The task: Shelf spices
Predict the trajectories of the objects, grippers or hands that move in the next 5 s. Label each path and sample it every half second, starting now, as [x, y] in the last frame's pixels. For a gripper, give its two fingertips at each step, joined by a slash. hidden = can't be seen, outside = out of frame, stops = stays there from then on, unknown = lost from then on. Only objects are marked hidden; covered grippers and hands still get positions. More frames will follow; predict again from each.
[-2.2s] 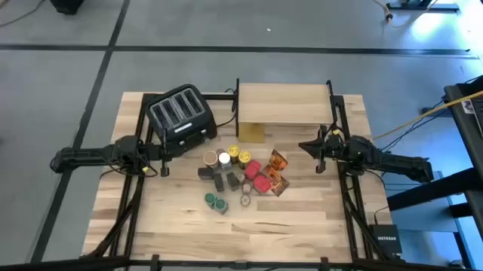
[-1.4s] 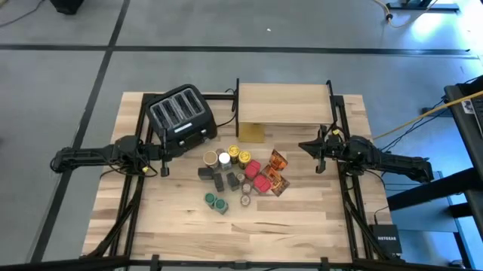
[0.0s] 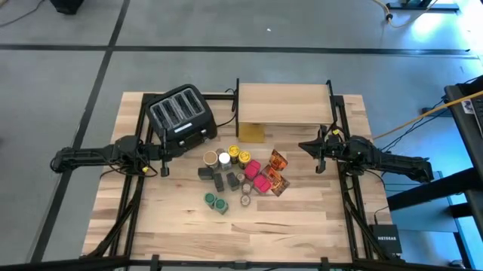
robot's left gripper: [188, 151]/[188, 152] [188, 152]/[188, 152] [188, 152]/[188, 152] [188, 152]/[188, 152] [188, 151]/[188, 151] [187, 151]/[187, 151] [179, 143]/[179, 143] [197, 137]/[197, 137] [228, 134]/[228, 134] [247, 130]/[247, 131] [253, 126]/[253, 137]
robot's right gripper: [298, 146]/[298, 144] [298, 146]/[298, 144] [298, 146]/[298, 144] [298, 146]/[298, 144] [298, 145]/[298, 144] [299, 145]/[299, 144] [302, 140]/[302, 139] [320, 141]/[320, 140] [325, 140]/[324, 138] [319, 145]/[318, 143] [318, 145]/[317, 143]

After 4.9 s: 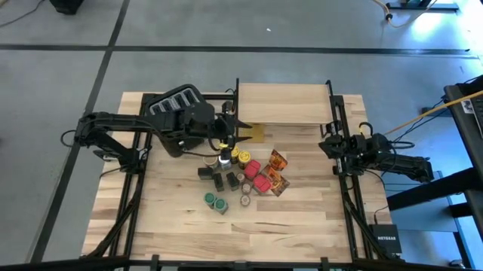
robot's left gripper: [252, 127]/[252, 136] [250, 133]/[249, 145] [238, 136]/[238, 147] [239, 142]/[239, 152] [236, 146]/[236, 156] [235, 142]/[235, 153] [237, 141]/[237, 152] [236, 139]/[236, 155] [235, 139]/[236, 155] [235, 144]/[235, 159] [234, 147]/[234, 156]
robot's right gripper: [319, 145]/[319, 143] [300, 144]/[300, 143] [287, 144]/[287, 143] stops

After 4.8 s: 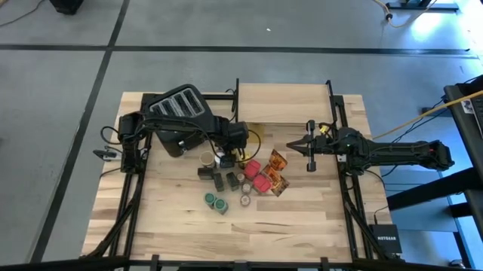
yellow-lidded spice jar: [234, 154] [234, 154] [240, 140] [249, 105] [249, 90] stops
robot's left gripper: [234, 146]/[234, 158] [232, 144]/[232, 154] [240, 129]/[241, 140] [245, 88]/[249, 98] [245, 83]/[249, 93] [243, 85]/[246, 94] [241, 80]/[247, 92] [232, 73]/[239, 86] [219, 90]/[225, 104] [204, 90]/[211, 104] [206, 99]/[212, 113]
robot's right gripper: [287, 146]/[287, 144] [287, 146]/[287, 144] [287, 146]/[287, 144] [287, 145]/[287, 143] [286, 146]/[286, 145] [286, 147]/[286, 145] [286, 147]/[286, 146] [287, 142]/[287, 141] [269, 123]/[269, 122] [248, 81]/[248, 79] [245, 76]/[252, 64]

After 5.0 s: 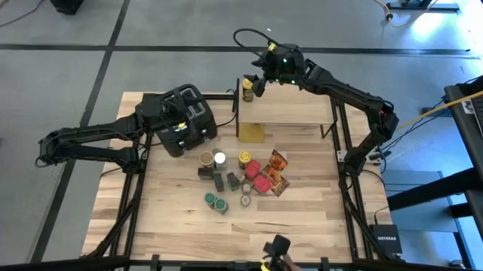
robot's right gripper: [245, 76]/[252, 64] [246, 88]/[252, 73] [247, 96]/[251, 83] [241, 95]/[245, 82] [241, 86]/[245, 77] [242, 81]/[248, 73] [238, 83]/[244, 75] [237, 83]/[244, 74] [240, 82]/[249, 70] [255, 90]/[262, 75] [254, 150]/[252, 133]

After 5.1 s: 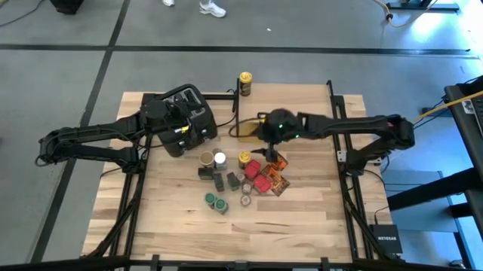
yellow-lidded spice jar: [244, 160] [244, 160] [243, 160] [242, 160] [244, 153] [249, 123] [252, 94] [247, 96] stops
robot's right gripper: [251, 152]/[250, 136] [244, 162]/[243, 147] [245, 164]/[242, 150] [240, 164]/[239, 152] [241, 156]/[240, 145] [245, 125]/[245, 112] [247, 96]/[251, 85] [243, 96]/[246, 85] [240, 96]/[245, 83] [248, 96]/[253, 79] [254, 112]/[259, 99]

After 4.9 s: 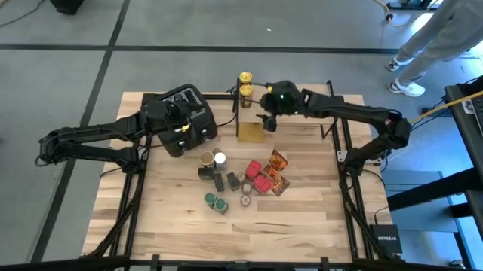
robot's right gripper: [257, 115]/[260, 102] [248, 108]/[253, 96] [247, 104]/[252, 93] [247, 101]/[253, 91] [256, 116]/[261, 104] [254, 164]/[252, 151] [254, 165]/[253, 148] [259, 172]/[253, 157] [258, 173]/[251, 159] [254, 175]/[247, 161] [252, 170]/[248, 161]

